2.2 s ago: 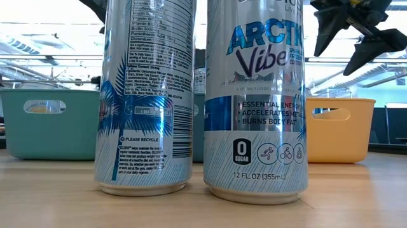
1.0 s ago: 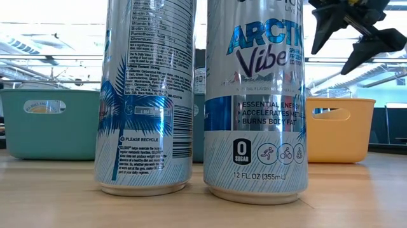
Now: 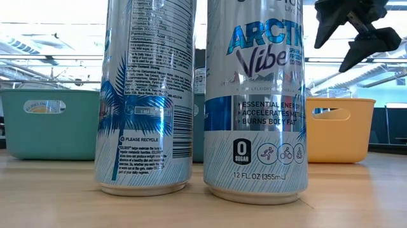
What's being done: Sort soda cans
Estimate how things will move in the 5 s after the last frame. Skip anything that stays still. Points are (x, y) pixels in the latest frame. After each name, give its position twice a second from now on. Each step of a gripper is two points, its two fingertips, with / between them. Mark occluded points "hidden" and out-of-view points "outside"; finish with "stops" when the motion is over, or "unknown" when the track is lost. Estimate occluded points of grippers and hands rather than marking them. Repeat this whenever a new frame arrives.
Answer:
blue and white Spindrift can: hidden (36, 19) (32, 90) (35, 90) (38, 90) stops
robot's left gripper: outside (45, 18)/outside (51, 75)/(58, 58) (54, 74)/(64, 52) (30, 73)/(36, 39) (49, 23)/outside outside outside outside outside (97, 7)/outside
robot's right gripper: (316, 50)/(340, 72) (326, 45)/(345, 69) (330, 42)/(349, 68) (330, 42)/(349, 68) (330, 41)/(349, 67) (336, 28)/(352, 60) outside/(339, 5) outside outside outside outside/(252, 6)

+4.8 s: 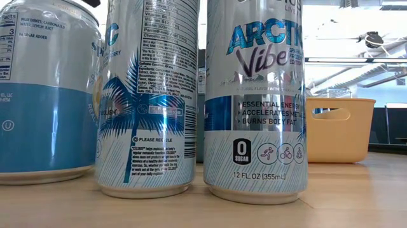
slim Celsius Arctic Vibe can: (256, 79) (255, 79) (243, 60) (232, 42) (220, 35) (210, 68) (209, 94) (209, 99) (209, 103) stops
robot's left gripper: (98, 5)/outside (97, 8)/outside (104, 12)/outside (116, 20)/outside (116, 21)/outside (115, 21)/outside (116, 21)/outside (116, 20)/outside (115, 19)/outside (115, 18)/outside outside
robot's right gripper: outside outside/(241, 30) outside/(258, 35) outside outside/(230, 14) (204, 31)/(217, 45) (204, 66)/(217, 74) (201, 74)/(217, 83) (205, 56)/(221, 69) outside/(237, 21) outside

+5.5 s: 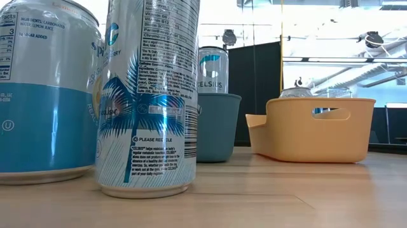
slim Celsius Arctic Vibe can: (149, 82) (149, 82) (149, 82) (149, 82) (149, 82) (150, 81) (135, 31) (146, 17) (158, 35) (168, 57) (179, 80)
robot's left gripper: outside outside outside outside outside (169, 28)/outside (155, 9)/outside outside (171, 39)/(166, 24) (179, 62)/(174, 50) (184, 62)/(179, 51)

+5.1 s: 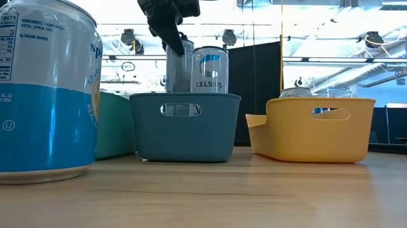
slim Celsius Arctic Vibe can: (181, 84) (178, 103) (176, 109) (178, 110) stops
blue and white Spindrift can: (39, 90) (39, 90) (39, 90) (39, 90) (39, 90) (39, 90) (39, 90) (39, 90) (39, 90) (41, 90) (62, 88)
robot's left gripper: (186, 64)/(182, 54) (183, 82)/(178, 73) (181, 86)/(178, 78) (182, 87)/(178, 78) (177, 82)/(175, 76) (144, 80)/(147, 72) (107, 39)/(116, 19) (52, 7)/outside (32, 34)/outside (38, 47)/(88, 9) (77, 42)/outside

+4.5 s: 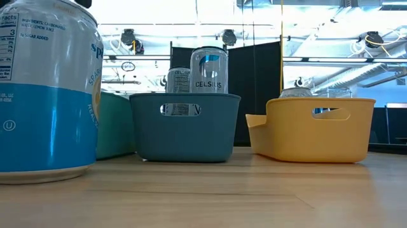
blue and white Spindrift can: (41, 90) (62, 88) (69, 93) (72, 94) (72, 94) (72, 94) (72, 94) (73, 94) (72, 94) (58, 94) (49, 93)
robot's left gripper: (38, 47)/(88, 9) (77, 42)/outside (91, 54)/(132, 16) (124, 41)/(160, 1) (121, 5)/outside (75, 39)/(42, 19) (42, 42)/outside (45, 42)/(1, 14) (46, 42)/(2, 15) stops
robot's right gripper: outside outside outside outside outside outside outside outside/(94, 32) (77, 19)/(116, 53) (51, 25)/(97, 61) (44, 21)/(93, 60)

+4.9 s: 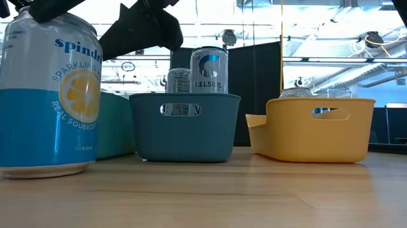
blue and white Spindrift can: (49, 93) (49, 93) (50, 94) (50, 94) (50, 94) (108, 1) (254, 0) (322, 3) (307, 60) (288, 94) (277, 116)
robot's left gripper: (47, 42)/(5, 15) (47, 42)/(5, 15) (47, 41)/(5, 14) (47, 41)/(5, 13) (48, 41)/(5, 12) (49, 39)/(6, 9) (49, 39)/(6, 9) (54, 33)/outside (58, 28)/outside stops
robot's right gripper: (46, 22)/(94, 60) (43, 21)/(97, 63) (31, 10)/(96, 62) (15, 20)/(84, 67) (30, 35)/(78, 67) outside outside outside (292, 34)/(309, 49) (267, 75)/(287, 85) (258, 94)/(278, 99)

